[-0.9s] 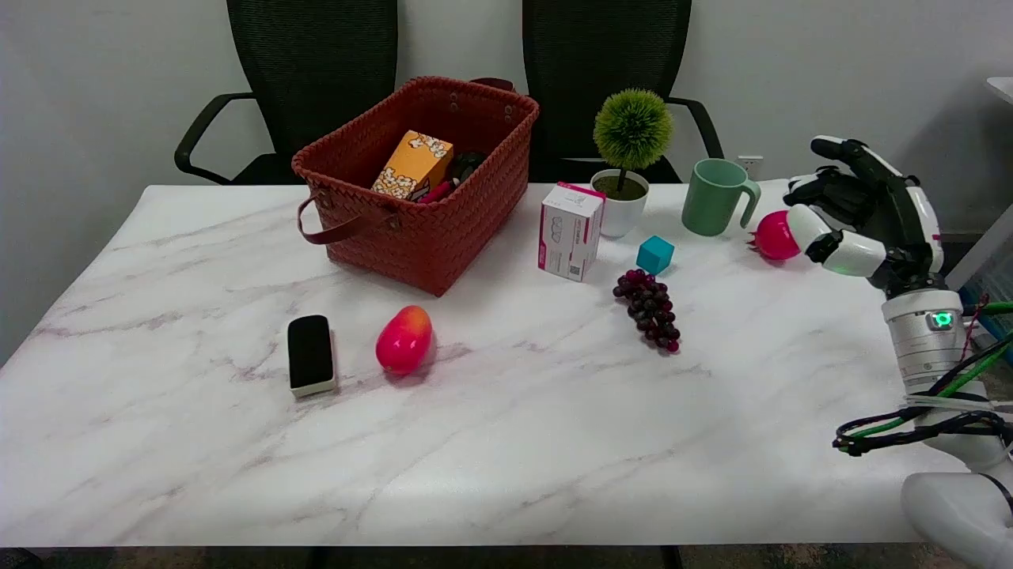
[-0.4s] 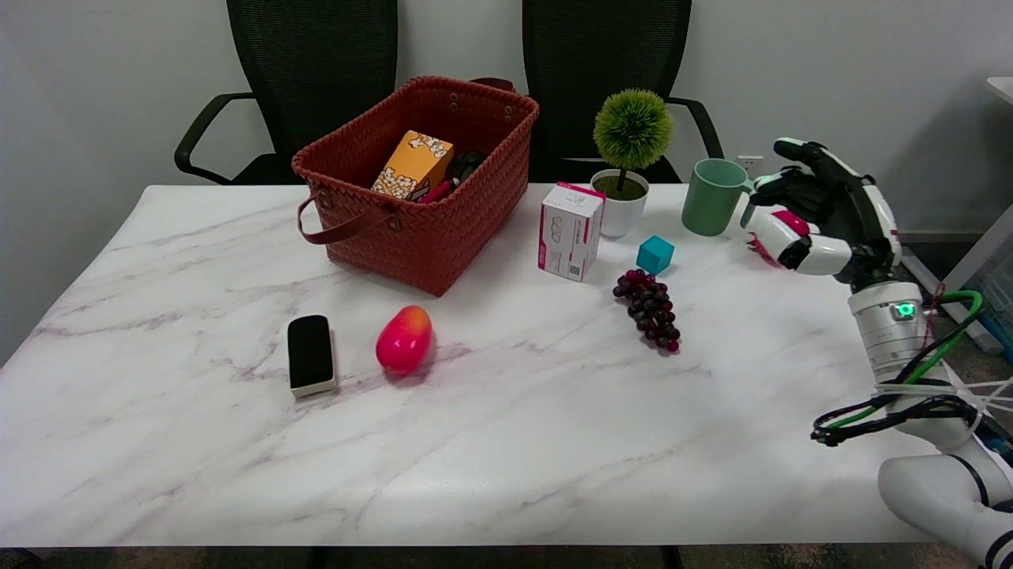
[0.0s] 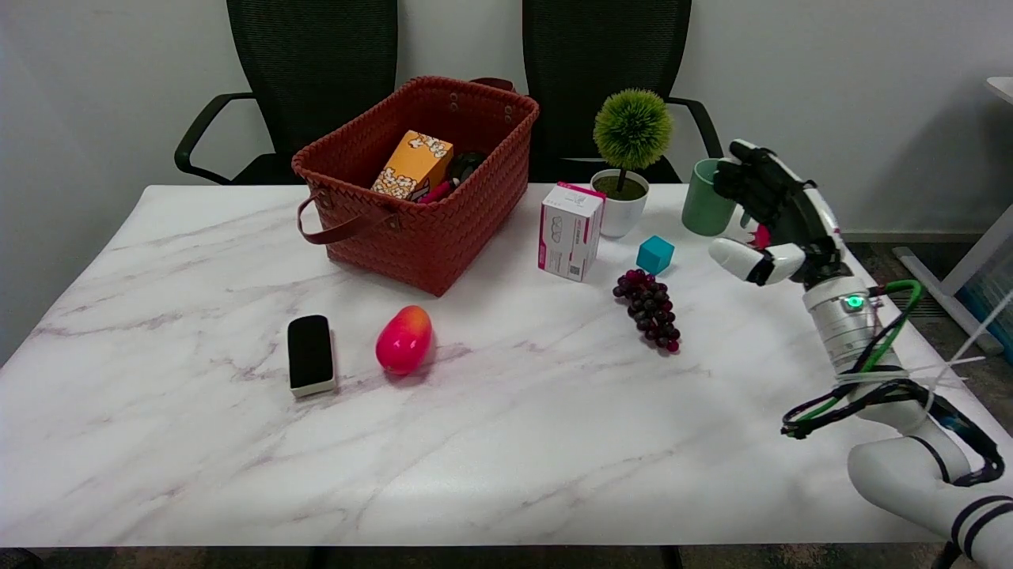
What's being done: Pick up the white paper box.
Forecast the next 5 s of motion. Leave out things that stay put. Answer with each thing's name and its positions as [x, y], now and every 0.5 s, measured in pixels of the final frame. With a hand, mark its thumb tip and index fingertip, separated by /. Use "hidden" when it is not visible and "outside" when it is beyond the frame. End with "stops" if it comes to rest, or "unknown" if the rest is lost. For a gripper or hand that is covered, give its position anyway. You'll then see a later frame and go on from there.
five-fingered robot hand: [712, 247]/[731, 147] [654, 253]/[655, 158] [624, 239]/[638, 160] [613, 229]/[624, 156] [607, 223]/[617, 156] [606, 221]/[617, 158] [603, 221]/[613, 159] [611, 219]/[620, 158] [622, 217]/[630, 157] [616, 219]/[624, 161] [606, 223]/[615, 166]

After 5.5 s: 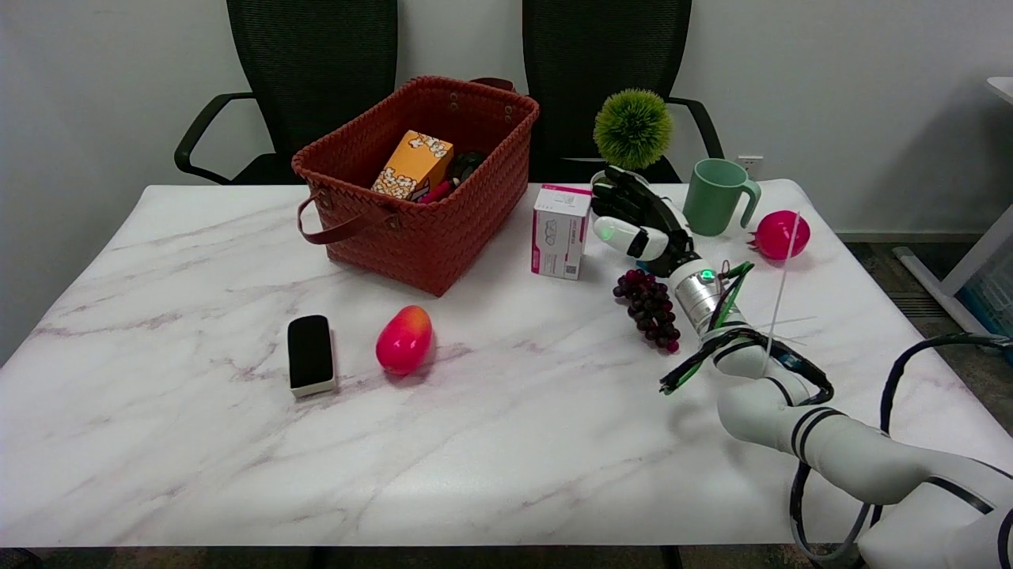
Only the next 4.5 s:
five-fingered robot hand: [597, 226]/[606, 171] [593, 225]/[603, 172] [589, 224]/[600, 173] [586, 223]/[597, 174] [571, 228]/[582, 175] [557, 245]/[562, 183] [546, 248]/[554, 190] [538, 236]/[555, 198] [538, 230]/[553, 193] [538, 215]/[549, 175]

